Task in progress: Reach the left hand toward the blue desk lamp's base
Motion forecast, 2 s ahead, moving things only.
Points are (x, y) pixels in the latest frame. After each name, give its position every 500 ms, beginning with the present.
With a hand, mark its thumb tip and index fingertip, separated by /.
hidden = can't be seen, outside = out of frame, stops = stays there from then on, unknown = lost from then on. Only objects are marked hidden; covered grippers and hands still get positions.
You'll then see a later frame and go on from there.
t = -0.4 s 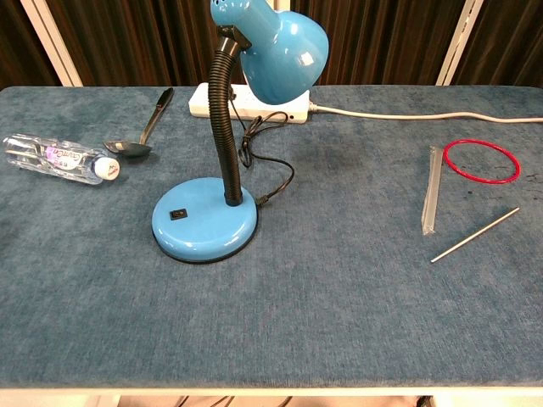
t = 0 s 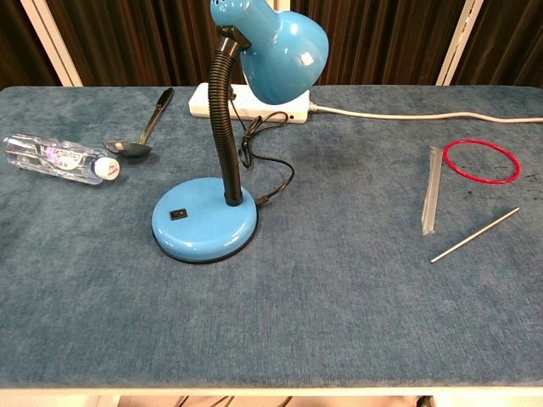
left robot hand: outside outside (65, 258)/(127, 178) (132, 264)/(185, 201) (121, 267)/(174, 214)

